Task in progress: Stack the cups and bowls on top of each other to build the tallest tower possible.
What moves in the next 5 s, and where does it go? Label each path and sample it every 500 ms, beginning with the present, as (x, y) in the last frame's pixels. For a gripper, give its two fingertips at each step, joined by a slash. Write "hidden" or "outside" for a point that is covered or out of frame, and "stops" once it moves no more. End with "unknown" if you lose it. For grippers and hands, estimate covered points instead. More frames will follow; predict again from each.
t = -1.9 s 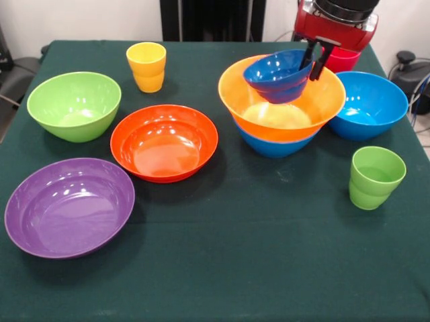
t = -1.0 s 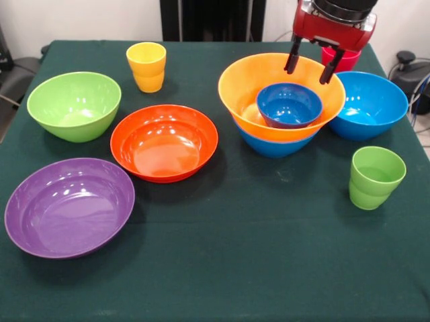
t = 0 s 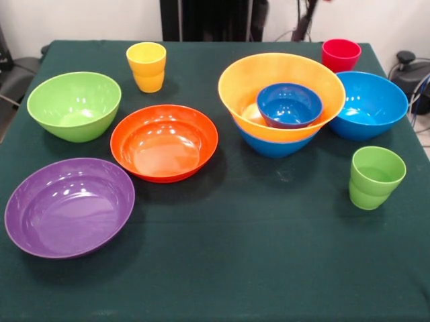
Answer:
red robot gripper with black fingers: (256, 40)/(295, 44) (210, 5)/(257, 16) (191, 18)/(243, 36) (196, 76)/(250, 94) (201, 109)/(255, 128) (203, 117)/(255, 137) (193, 124)/(246, 146) (209, 140)/(263, 163) (203, 152)/(253, 177) (156, 158)/(198, 192) (148, 175)/(188, 215)

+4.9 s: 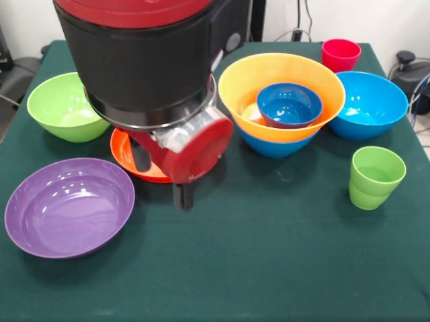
red robot gripper with black fingers: (143, 171)/(183, 210) (165, 192)/(208, 233) (126, 182)/(163, 224) (81, 152)/(121, 198) (61, 124)/(102, 169) (82, 104)/(125, 143) (127, 80)/(170, 117) (127, 54)/(168, 89) (93, 50)/(131, 83) (72, 66)/(107, 98) (70, 84)/(105, 115)

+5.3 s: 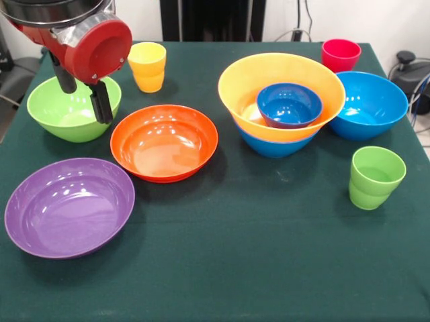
red robot gripper with black fingers: (69, 93)/(105, 123) (71, 99)/(106, 128) (63, 104)/(97, 133) (57, 104)/(89, 133) (55, 102)/(86, 130) (47, 107)/(77, 136) (48, 114)/(78, 142) (62, 120)/(92, 147) (80, 125)/(115, 151) (95, 124)/(132, 151) (108, 124)/(147, 150)

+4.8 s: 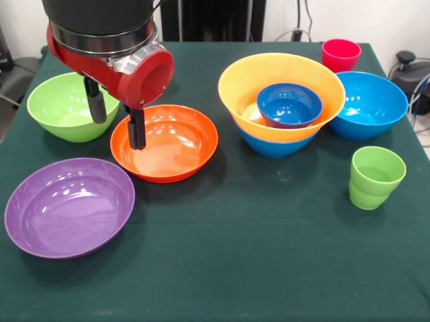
red robot gripper with black fingers: (99, 122)/(138, 149) (120, 127)/(162, 152) (157, 132)/(203, 156) (161, 137)/(205, 163) (163, 148)/(206, 173) (169, 162)/(211, 188) (183, 174)/(223, 203) (185, 164)/(225, 193) (173, 146)/(213, 176) (161, 142)/(199, 173) (147, 151)/(180, 181)

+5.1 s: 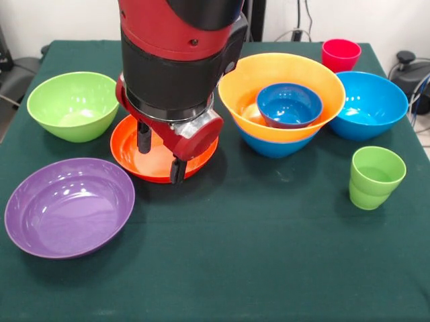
red robot gripper with black fingers: (144, 152)/(176, 183) (148, 152)/(179, 182) (149, 158)/(179, 187) (148, 166)/(179, 196) (156, 175)/(186, 204) (166, 173)/(194, 200) (164, 168)/(189, 194) (159, 164)/(182, 191) (156, 159)/(178, 185) (159, 160)/(182, 186) (161, 168)/(183, 194)

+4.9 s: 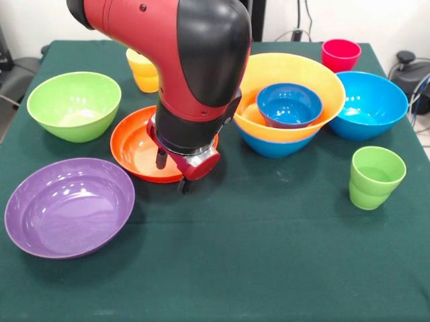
shallow red-orange bowl: (164, 144) (164, 144) (164, 143) (163, 142) (160, 142) (158, 142) (154, 135) (156, 108) (162, 80) (175, 52) (245, 30)
red robot gripper with black fingers: (161, 168)/(183, 194) (161, 168)/(182, 193) (162, 168)/(183, 193) (165, 170)/(184, 193) (168, 170)/(178, 188) (169, 169)/(177, 187) (171, 151)/(178, 167) (182, 119)/(190, 135) (195, 89)/(204, 106) (220, 61)/(229, 77) (300, 28)/(310, 43)

